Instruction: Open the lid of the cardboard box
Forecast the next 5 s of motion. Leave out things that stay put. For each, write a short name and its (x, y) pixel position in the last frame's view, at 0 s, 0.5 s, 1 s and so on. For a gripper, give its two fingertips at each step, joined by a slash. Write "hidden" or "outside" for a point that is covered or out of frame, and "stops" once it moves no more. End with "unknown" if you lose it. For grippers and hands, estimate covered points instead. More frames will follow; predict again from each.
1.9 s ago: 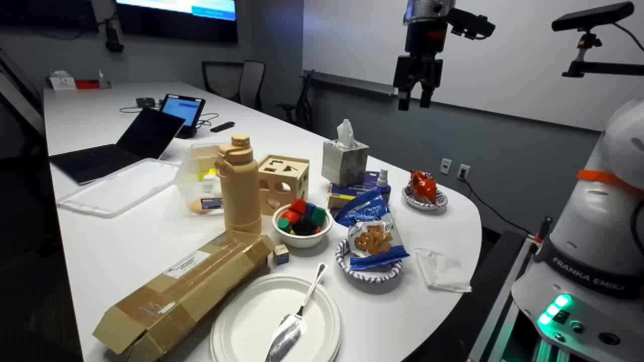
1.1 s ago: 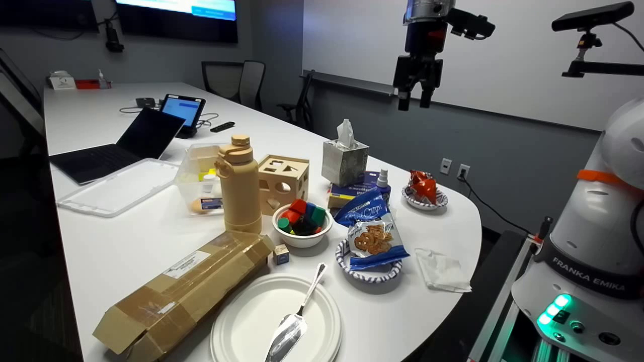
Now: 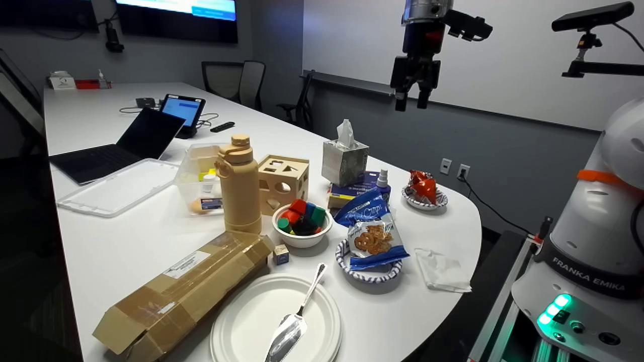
gripper: (421, 108)/(401, 112) (376, 134)/(349, 135) (324, 180)/(286, 177) (282, 217)/(240, 210) (268, 240)/(225, 234) (270, 260)/(225, 253) (273, 259)/(231, 249) (278, 263)/(236, 254) (278, 265)/(237, 255) (276, 259)/(236, 249) (273, 258)/(234, 249)

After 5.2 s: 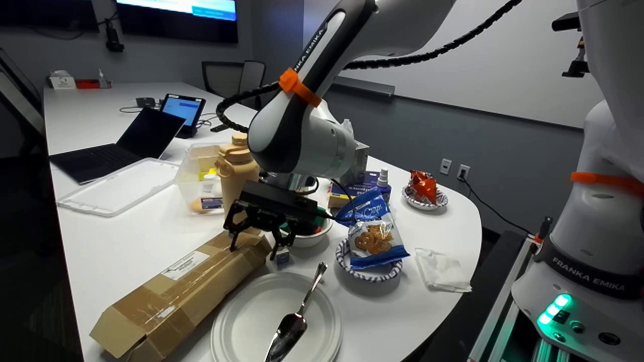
cardboard box with lid: (183, 295) (181, 294) (179, 293) (177, 293) (176, 292) (171, 291) (161, 287) (154, 286) (151, 285) (164, 287) (188, 291)
white paper plate: (277, 326) (277, 326) (277, 326) (277, 326) (277, 326) (277, 326) (277, 326) (277, 326) (277, 326) (293, 326) (320, 327)
silver cake server: (294, 321) (294, 321) (294, 321) (294, 321) (294, 321) (294, 321) (294, 321) (294, 321) (294, 321) (304, 320) (321, 319)
gripper: (271, 258)/(234, 249) (254, 254)/(229, 248) (249, 248)/(227, 243) (250, 238)/(220, 231) (254, 232)/(212, 225) (243, 230)/(199, 225) (223, 222)/(175, 218) (204, 224)/(155, 226) (191, 217)/(142, 223) (198, 227)/(152, 238) (211, 237)/(169, 251)

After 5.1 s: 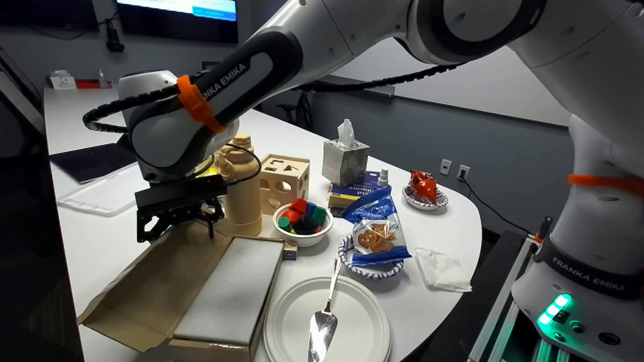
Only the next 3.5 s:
white paper plate: (327, 327) (333, 325) (339, 324) stops
gripper: (211, 236)/(168, 251) (218, 238)/(178, 255) (225, 239)/(185, 257) (216, 234)/(175, 251) (192, 226)/(145, 239) (180, 215)/(127, 225) (193, 194)/(139, 202) (227, 187)/(176, 194)

